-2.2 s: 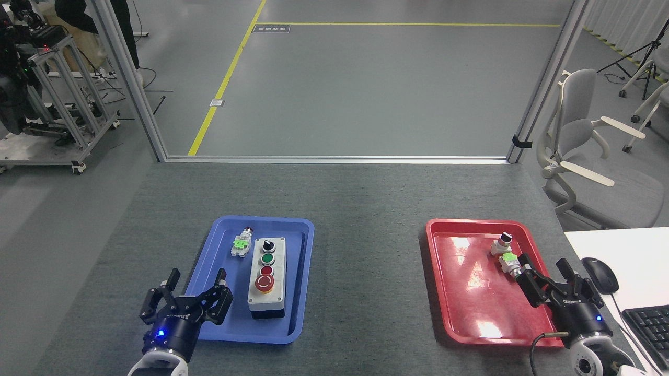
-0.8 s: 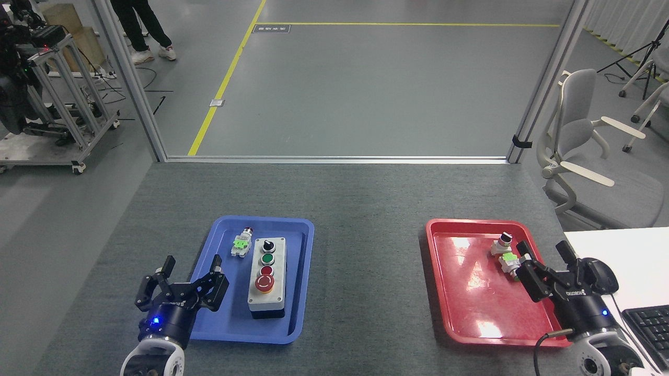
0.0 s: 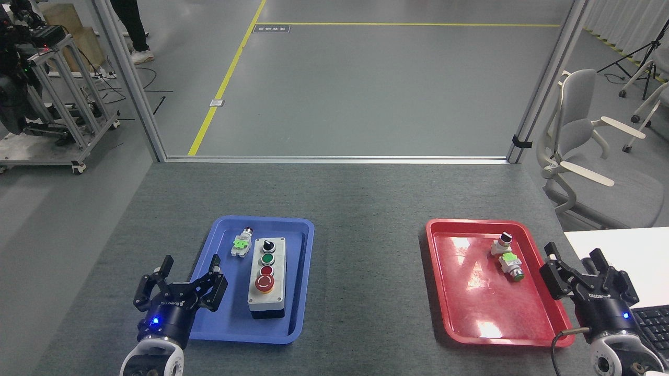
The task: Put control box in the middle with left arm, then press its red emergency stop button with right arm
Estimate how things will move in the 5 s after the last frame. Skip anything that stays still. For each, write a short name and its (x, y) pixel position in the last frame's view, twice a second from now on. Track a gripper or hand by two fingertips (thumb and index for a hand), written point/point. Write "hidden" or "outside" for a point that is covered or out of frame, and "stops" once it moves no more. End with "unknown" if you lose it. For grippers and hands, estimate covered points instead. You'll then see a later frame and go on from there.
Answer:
grey control box with buttons: (268, 277) (268, 277) (268, 277) (268, 277) (267, 274) (267, 272) (267, 272) (267, 272) (266, 271) (267, 266) (299, 250)
left robot hand: (216, 257)/(168, 257) (235, 261)/(187, 258) (275, 284)/(229, 280) (279, 291)/(234, 289) (280, 290)/(235, 290) (280, 283)/(235, 284) (283, 282)/(239, 283) (287, 285)/(243, 286) (288, 288)/(244, 290) (289, 289)/(245, 291) (319, 283)/(272, 279)
robot's left gripper: (170, 257)/(213, 255) (189, 258)/(233, 259) (230, 280)/(272, 283) (235, 291)/(275, 292) (236, 294)/(275, 292) (235, 284)/(275, 281) (237, 282)/(277, 280) (244, 287)/(283, 285) (248, 287)/(286, 284) (258, 278)/(268, 277) (295, 262)/(305, 262)

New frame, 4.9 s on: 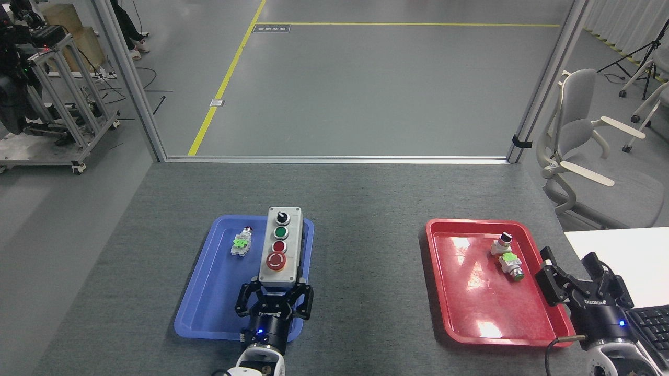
grey control box with buttons: (281, 249) (343, 266) (352, 274) (339, 270) (338, 285) (338, 289) stops
left robot hand: (302, 280)/(256, 279) (358, 301)/(312, 287) (367, 307)/(321, 294) (359, 298)/(313, 295) (359, 312)/(313, 308) (358, 313)/(313, 312) (359, 312)/(313, 313) (361, 314)/(312, 311) (358, 316)/(308, 311) (270, 298)/(220, 299) (221, 282)/(175, 278)
right robot hand: (546, 250)/(591, 255) (545, 250)/(589, 255) (546, 250)/(591, 255) (550, 250)/(596, 254) (548, 251)/(595, 256) (548, 252)/(595, 258) (550, 253)/(595, 258) (527, 249)/(559, 247) (454, 240)/(452, 219) (354, 278)/(344, 258) (347, 302)/(338, 287)
robot's left gripper: (277, 263)/(287, 263) (352, 280)/(359, 283) (346, 287)/(346, 287) (336, 282)/(336, 282) (333, 296)/(333, 296) (323, 302)/(345, 304) (313, 306)/(354, 309) (315, 311)/(357, 313) (311, 311)/(355, 315) (219, 301)/(265, 297) (172, 279)/(215, 281)
robot's right gripper: (587, 254)/(545, 250) (585, 254)/(543, 250) (587, 255)/(545, 250) (591, 254)/(549, 250) (590, 255)/(548, 251) (590, 256)/(548, 252) (591, 258)/(549, 254) (580, 241)/(576, 241) (459, 215)/(459, 215) (340, 263)/(340, 263) (337, 288)/(337, 288)

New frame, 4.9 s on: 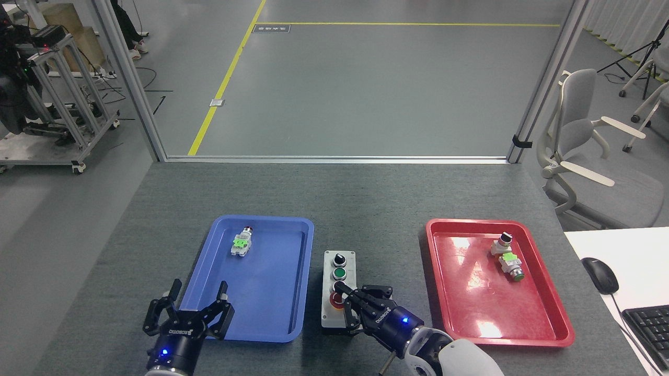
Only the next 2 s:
left robot hand: (224, 283)/(178, 280) (205, 277)/(162, 271) (189, 269)/(147, 265) (182, 257)/(138, 254) (168, 247)/(123, 245)
right robot hand: (347, 302)/(338, 286) (347, 304)/(339, 290) (350, 294)/(344, 280) (433, 232)/(461, 231) (497, 250)/(538, 256)
robot's left gripper: (178, 281)/(221, 281) (164, 270)/(204, 274) (148, 265)/(187, 267) (137, 250)/(177, 251) (118, 244)/(159, 243)
robot's right gripper: (337, 286)/(337, 286) (339, 293)/(339, 293) (361, 279)/(332, 300) (484, 213)/(451, 213) (539, 264)/(501, 259)

